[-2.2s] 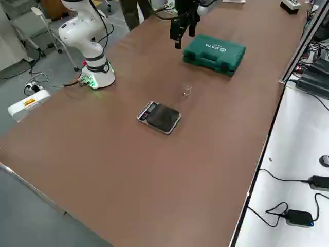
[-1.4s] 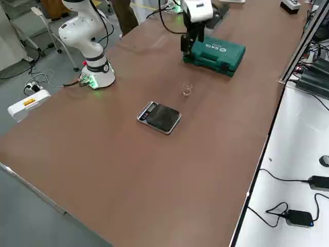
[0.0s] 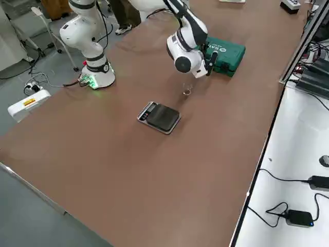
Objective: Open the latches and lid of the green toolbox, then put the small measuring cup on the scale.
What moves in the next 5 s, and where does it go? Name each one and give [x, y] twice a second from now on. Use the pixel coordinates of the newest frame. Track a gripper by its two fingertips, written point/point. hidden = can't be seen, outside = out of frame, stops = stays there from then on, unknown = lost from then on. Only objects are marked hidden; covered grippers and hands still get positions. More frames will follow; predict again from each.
robot's left gripper: outside outside [244, 2]/[244, 2] [240, 9]/[240, 9] [239, 10]/[239, 10] [240, 10]/[240, 10] [240, 10]/[240, 10] [240, 10]/[240, 10] [241, 10]/[241, 10] [241, 10]/[241, 10] [238, 12]/[238, 12]
robot's right gripper: [202, 62]/[207, 47] [203, 62]/[207, 48] [203, 62]/[207, 49] [205, 62]/[209, 49] [206, 63]/[210, 50] [207, 62]/[210, 53] [208, 61]/[209, 58] [211, 58]/[212, 55] [213, 51]/[214, 48] [214, 41]/[216, 36] [214, 33]/[216, 27]

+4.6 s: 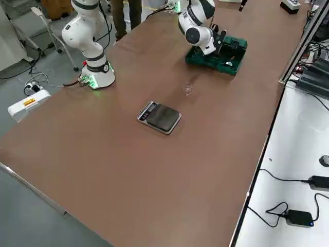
green toolbox: [216, 52] [219, 49] [221, 46] [222, 42] [223, 40] [223, 39] [224, 39] [223, 40] stops
robot's left gripper: [240, 10]/[240, 10] [236, 13]/[236, 13] [234, 18]/[234, 18] [238, 16]/[238, 16] [235, 17]/[235, 17] [236, 17]/[236, 17] [236, 16]/[236, 16] [237, 16]/[237, 16] stops
robot's right gripper: [214, 40]/[216, 34] [214, 31]/[217, 25] [216, 21]/[220, 14] [217, 12]/[221, 4] [217, 5]/outside [218, 1]/outside [221, 5]/outside [222, 31]/[228, 14] [209, 46]/[215, 31] [195, 37]/[203, 26] [189, 37]/[199, 26]

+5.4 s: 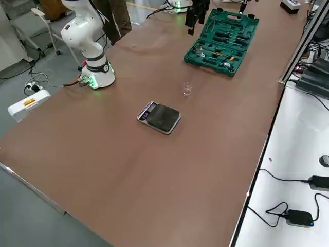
robot's left gripper: [239, 18]/[239, 18] [239, 20]/[239, 20] [239, 23]/[239, 23] [238, 26]/[238, 26] [239, 26]/[239, 26] [241, 24]/[241, 24] outside outside outside outside outside
robot's right gripper: [191, 33]/[201, 23] [195, 57]/[202, 48] [191, 72]/[197, 63] [189, 79]/[196, 70] [189, 83]/[195, 74] [189, 84]/[194, 77] [189, 85]/[194, 78] [189, 86]/[192, 82] [189, 87]/[191, 85] stops

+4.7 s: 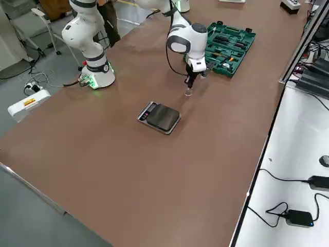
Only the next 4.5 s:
small clear measuring cup: [189, 91] [185, 94] [181, 97] [175, 103] [168, 109] [164, 113] stops
robot's right gripper: [190, 87]/[190, 86] [190, 86]/[190, 86] [183, 92]/[184, 91] [170, 104]/[170, 103] [165, 109]/[166, 108] [166, 109]/[166, 108] [165, 109]/[166, 108] [165, 110]/[166, 107] [163, 109]/[166, 105] [167, 100]/[171, 94]

